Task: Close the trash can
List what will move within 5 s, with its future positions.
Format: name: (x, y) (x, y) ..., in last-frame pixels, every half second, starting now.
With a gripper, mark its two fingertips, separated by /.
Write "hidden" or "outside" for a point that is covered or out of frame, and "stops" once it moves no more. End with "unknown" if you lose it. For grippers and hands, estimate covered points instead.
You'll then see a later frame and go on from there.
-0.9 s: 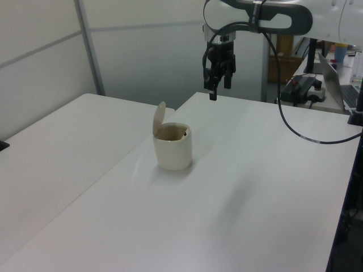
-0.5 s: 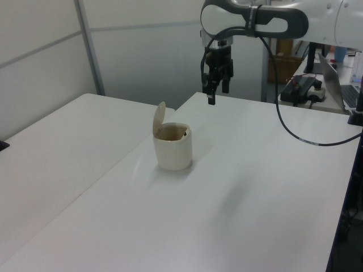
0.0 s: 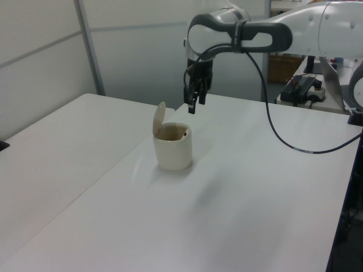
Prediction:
cream trash can lid: (159, 119) (159, 119) (159, 119) (159, 119) (163, 121) (169, 127) (172, 131) stops
gripper: (202, 104)/(192, 113) (173, 109)/(170, 111) (157, 100)/(157, 100) (156, 106)/(156, 106) (161, 114)/(161, 114) (172, 126)/(172, 126) (176, 130)/(176, 130) (180, 132)/(180, 132) (181, 132)/(181, 132) (182, 116)/(178, 118) (210, 98)/(197, 106)

